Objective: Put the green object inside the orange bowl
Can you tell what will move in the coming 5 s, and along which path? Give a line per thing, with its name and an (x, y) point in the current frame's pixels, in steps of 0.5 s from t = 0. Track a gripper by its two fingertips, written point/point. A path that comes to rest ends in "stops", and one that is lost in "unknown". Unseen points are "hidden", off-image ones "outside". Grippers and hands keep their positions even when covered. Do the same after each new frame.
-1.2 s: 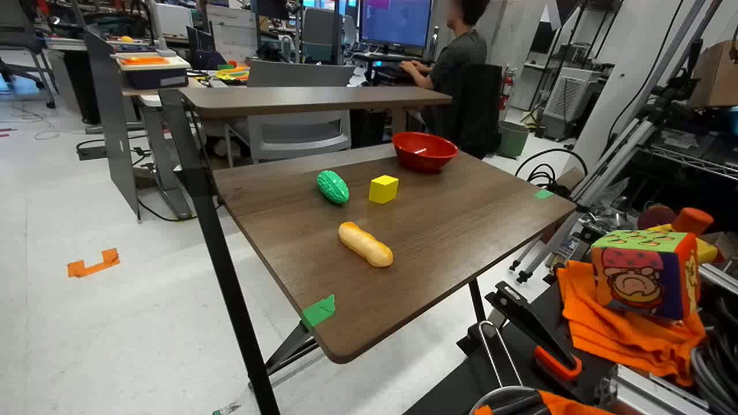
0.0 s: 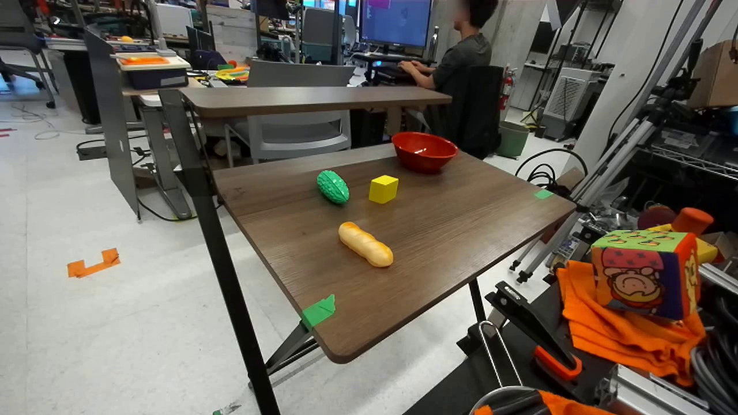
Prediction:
green toy vegetable: (333, 187) (333, 187) (333, 187) (333, 187) (333, 187) (333, 187) (333, 187) (334, 180) (341, 161) (369, 117) (397, 105)
gripper: outside (431, 37)/(373, 40) (377, 102)/(327, 116) (369, 128)/(324, 148) (368, 153)/(326, 178) (364, 168)/(323, 195) (363, 179)/(323, 206) (358, 188)/(340, 201) (355, 162)/(337, 175) (371, 102)/(352, 111) (423, 108)/(405, 115)

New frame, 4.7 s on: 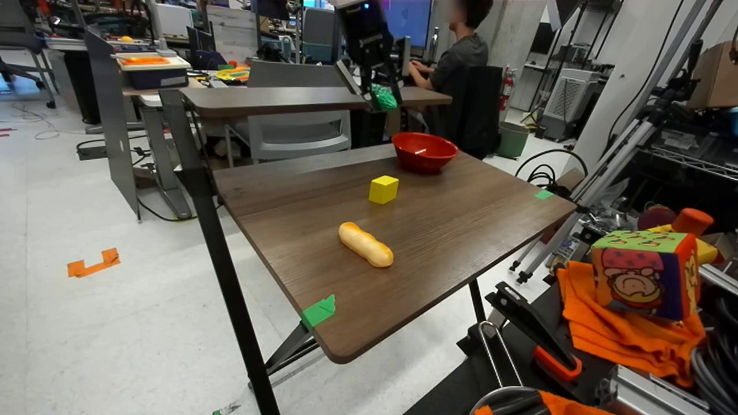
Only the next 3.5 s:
green toy vegetable: (383, 97) (409, 112) (434, 129) (438, 143) (442, 139) (439, 148) (437, 156) (421, 151)
gripper: (397, 102)/(379, 110) (439, 114)/(421, 121) (450, 134)/(432, 141) (455, 146)/(438, 154) (458, 143)/(441, 150) (463, 143)/(446, 150) (467, 139)/(441, 150) (470, 126)/(431, 141)

